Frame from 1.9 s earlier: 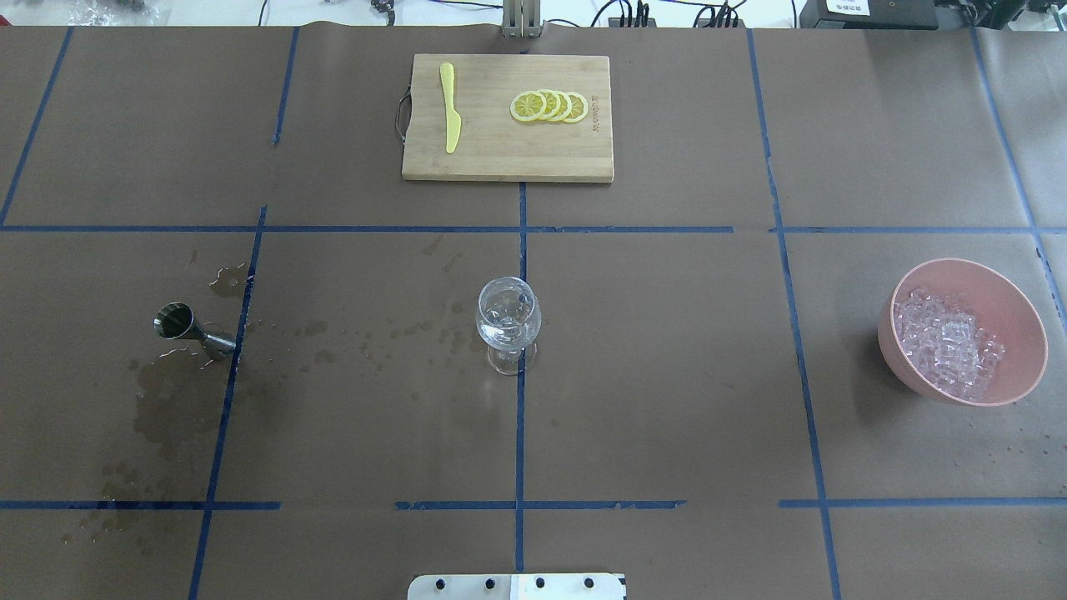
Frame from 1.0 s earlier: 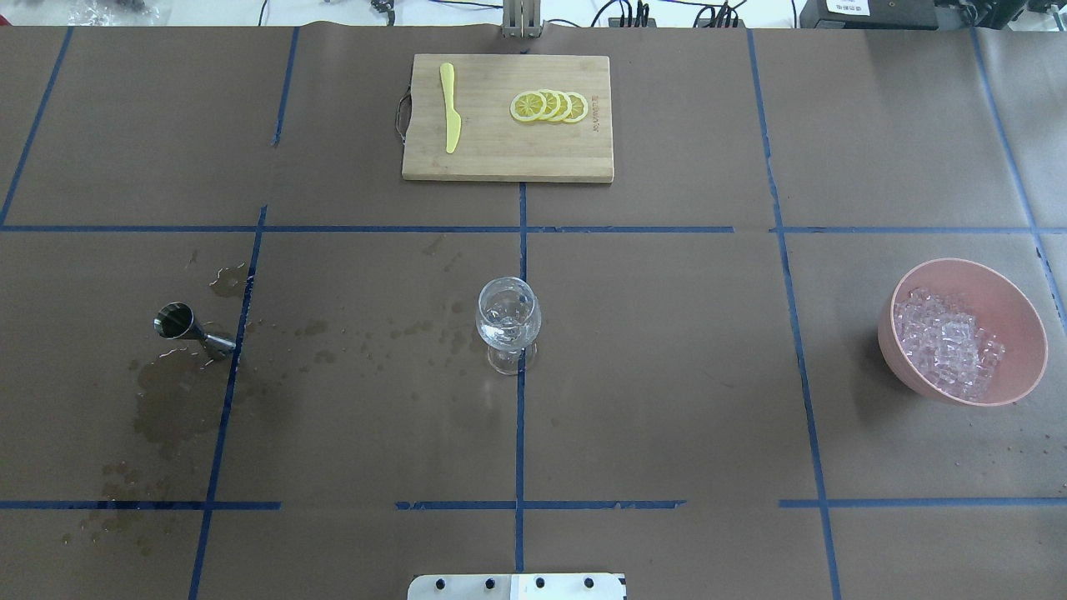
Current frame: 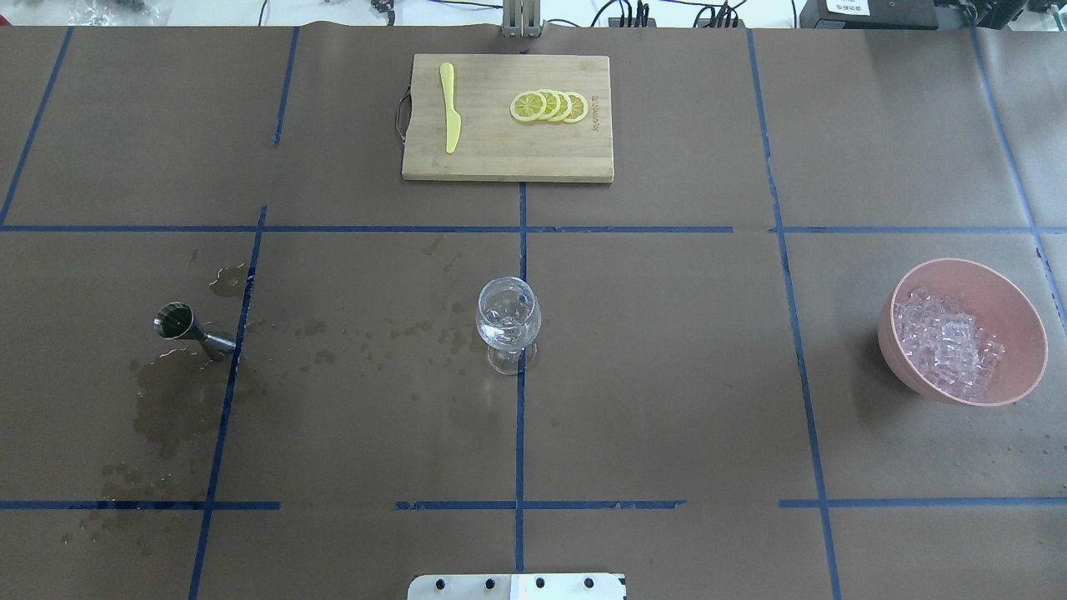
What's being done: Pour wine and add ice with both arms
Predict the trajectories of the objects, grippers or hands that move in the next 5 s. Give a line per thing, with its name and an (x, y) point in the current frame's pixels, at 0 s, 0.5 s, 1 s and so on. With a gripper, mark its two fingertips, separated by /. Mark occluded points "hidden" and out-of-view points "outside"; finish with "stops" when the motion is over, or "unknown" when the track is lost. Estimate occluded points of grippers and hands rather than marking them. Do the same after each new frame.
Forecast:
robot's left gripper: outside outside/(14, 152) (47, 186)/(112, 214) (114, 254)/(181, 276) (129, 292)/(196, 311) (146, 309)/(211, 326) (162, 315)/(226, 330) (180, 323)/(239, 336) (193, 330)/(231, 337) (187, 325)/(221, 331) (182, 322)/(216, 327)

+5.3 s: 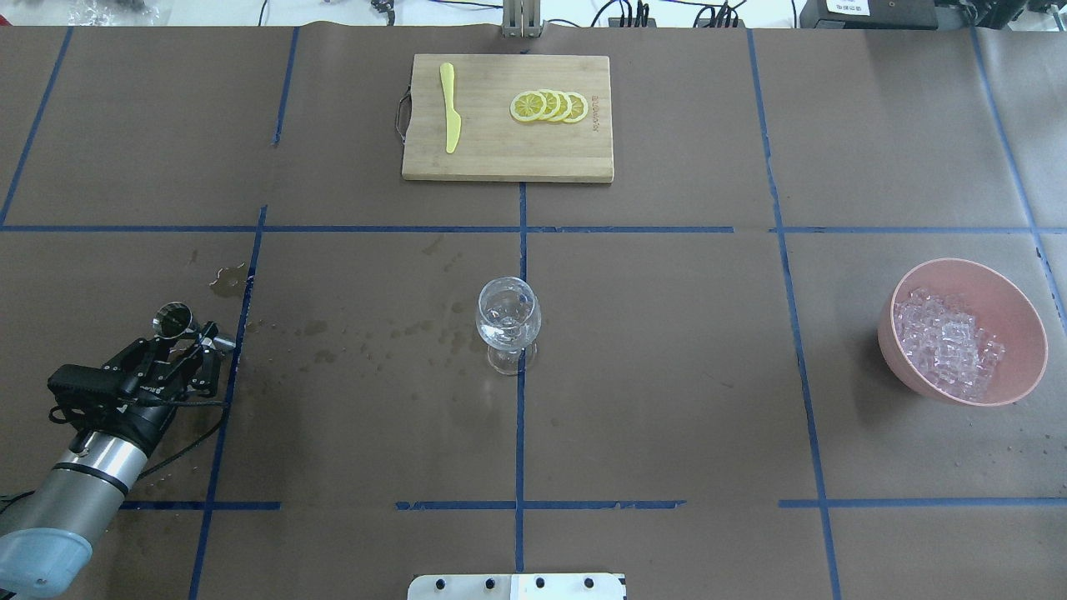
steel jigger: (193, 332) (193, 332) (190, 329) (186, 325) (181, 320) (182, 313) (199, 308) (247, 301) (307, 293) (365, 286) (425, 284)
robot's left gripper: (184, 323)/(213, 327) (188, 328)/(217, 333) (192, 330)/(215, 334) (195, 327)/(209, 329) (188, 318)/(202, 321) (186, 310)/(201, 315) (209, 301)/(224, 308) (252, 298)/(267, 305) (304, 289)/(320, 297) (362, 282)/(378, 291) (412, 279)/(427, 288)

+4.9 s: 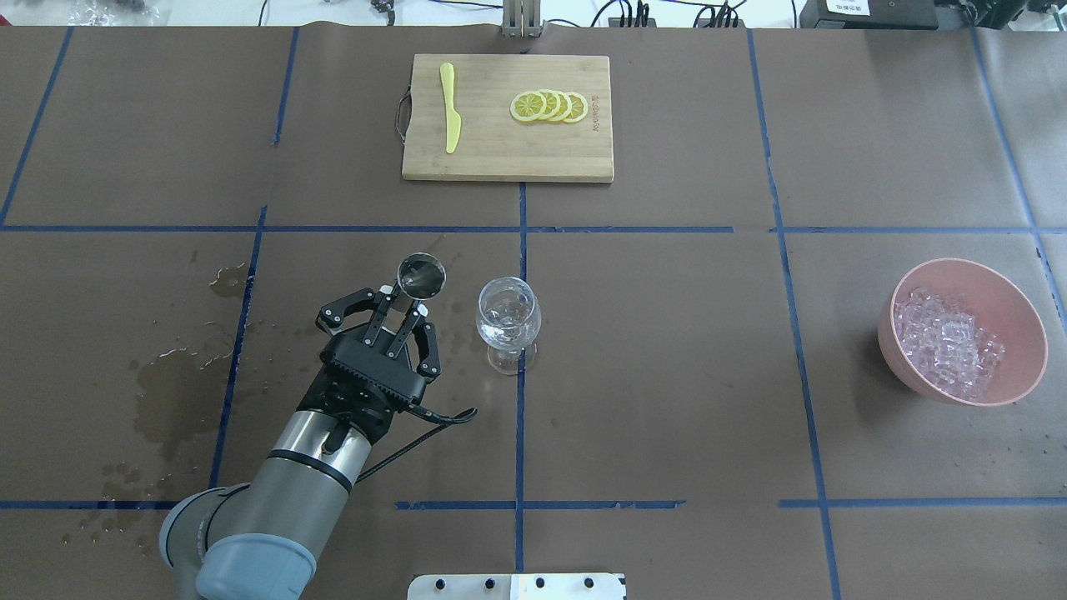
steel jigger: (418, 283) (449, 285) (463, 284) (466, 287) (466, 286) (459, 273) (450, 265) (447, 262) (441, 255) (437, 247) (437, 242)
robot's left gripper: (406, 279)/(421, 289) (435, 279)/(449, 289) (447, 279)/(460, 290) (449, 278)/(460, 290) (453, 275)/(461, 288) (445, 259)/(454, 272) (439, 252)/(447, 265) (438, 247)/(444, 260) (433, 239)/(437, 252) (429, 231)/(431, 243) (431, 227)/(431, 238)

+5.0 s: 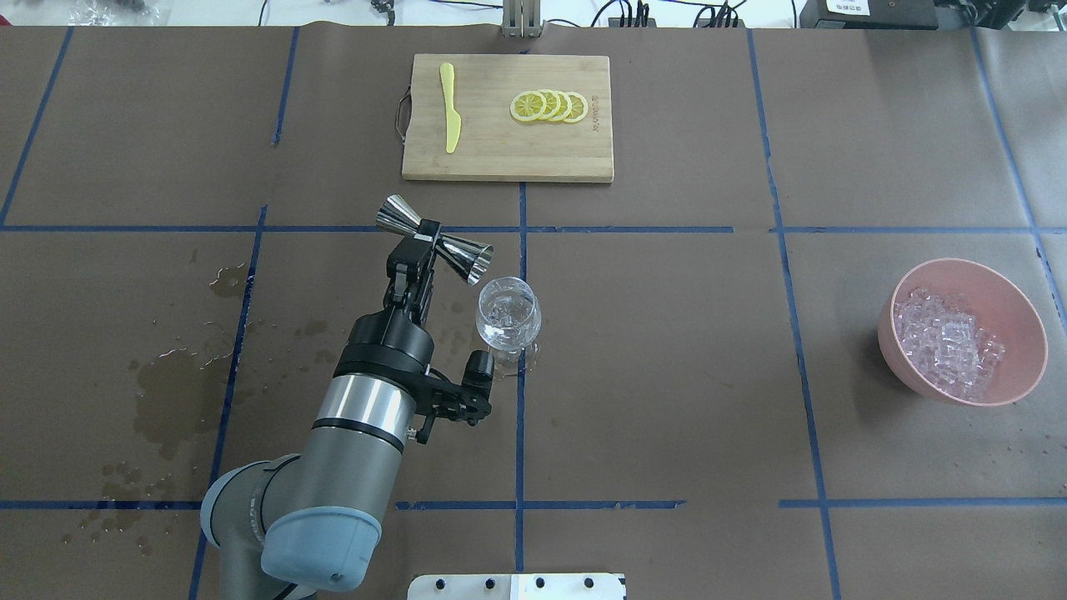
steel jigger: (437, 242) (431, 236) (425, 229) (393, 231) (295, 252) (197, 274) (149, 288) (141, 296) (155, 329) (172, 343) (184, 351)
robot's left gripper: (431, 226)/(431, 238) (434, 218)/(436, 231) (433, 218)/(440, 231) (388, 209)/(396, 222) (295, 225)/(305, 239) (188, 257)/(201, 271) (151, 283)/(165, 294) (153, 304)/(165, 311) (162, 330)/(175, 335) (181, 342)/(194, 346) (194, 349)/(206, 354)

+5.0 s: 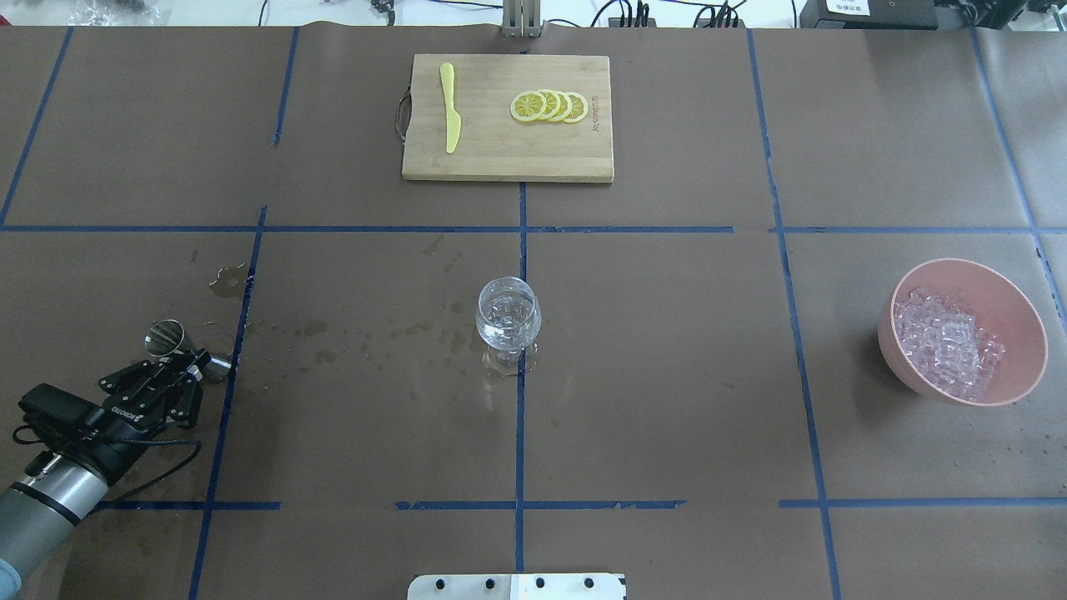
robot's left gripper: (194, 349)/(206, 354) (196, 350)/(208, 355) (196, 350)/(211, 357) (186, 345)/(215, 359) (152, 330)/(210, 353) (143, 312)/(204, 336) (118, 254)/(183, 286) (69, 118)/(138, 166) outside/(36, 50) outside outside

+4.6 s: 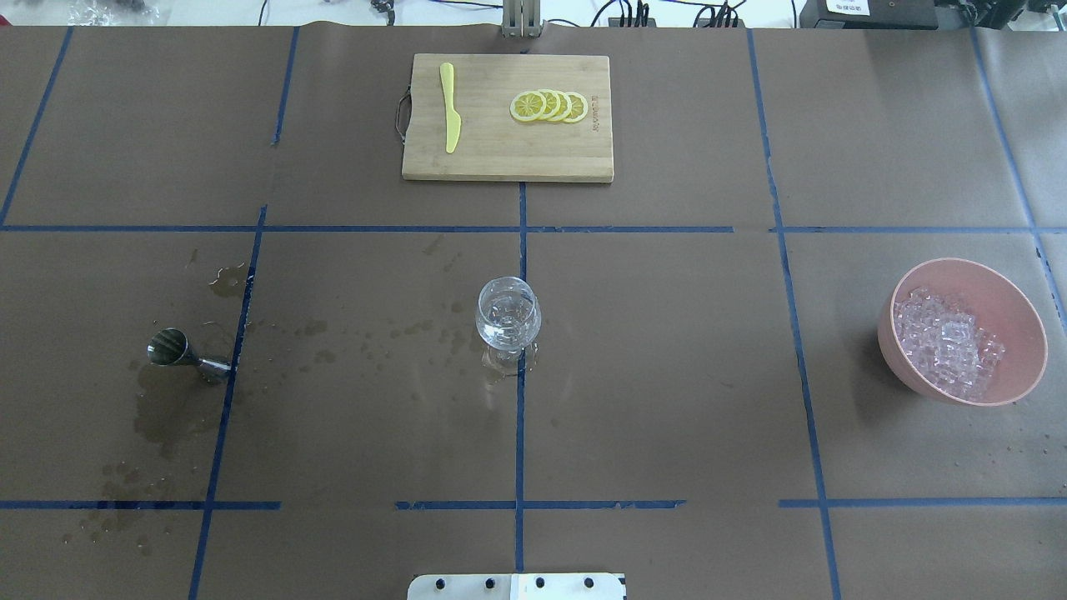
robot's right gripper: outside outside outside outside outside (998, 285)/outside (976, 310)/(1029, 307) (948, 324)/(994, 320) (940, 338)/(982, 333) (945, 342)/(978, 338) (949, 336)/(968, 334)

